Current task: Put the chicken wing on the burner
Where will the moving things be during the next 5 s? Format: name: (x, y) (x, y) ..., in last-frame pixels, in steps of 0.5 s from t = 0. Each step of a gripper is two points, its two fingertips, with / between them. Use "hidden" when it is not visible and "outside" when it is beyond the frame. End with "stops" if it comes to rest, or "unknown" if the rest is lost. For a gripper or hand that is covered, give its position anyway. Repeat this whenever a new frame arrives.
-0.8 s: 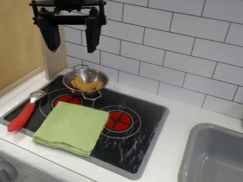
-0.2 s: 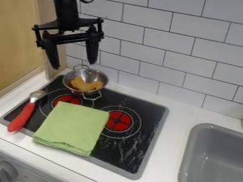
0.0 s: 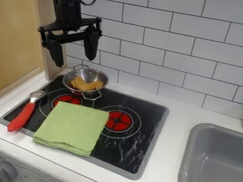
tan toy chicken wing: (87, 84) (87, 84) (87, 84) (87, 84) (87, 85) (88, 85) (88, 86) (92, 71) (97, 58) (106, 86) (116, 114)
black robot gripper: (60, 67)/(91, 60) (68, 70)/(93, 63) (74, 74)/(94, 66) (71, 84)/(94, 75) (73, 87)/(93, 81) (73, 88)/(91, 82) (74, 88)/(89, 84) (76, 74)/(90, 68) (82, 61)/(95, 55) (89, 88)/(105, 82) (96, 114)/(115, 109)

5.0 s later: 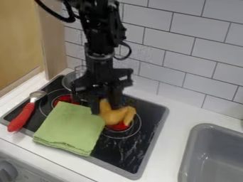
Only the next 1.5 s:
tan toy chicken wing: (116, 114) (120, 128) (125, 141) (129, 155)
black robot gripper: (96, 114)/(115, 109) (99, 120)/(125, 115) (102, 126)/(134, 121) (105, 132)/(144, 127)

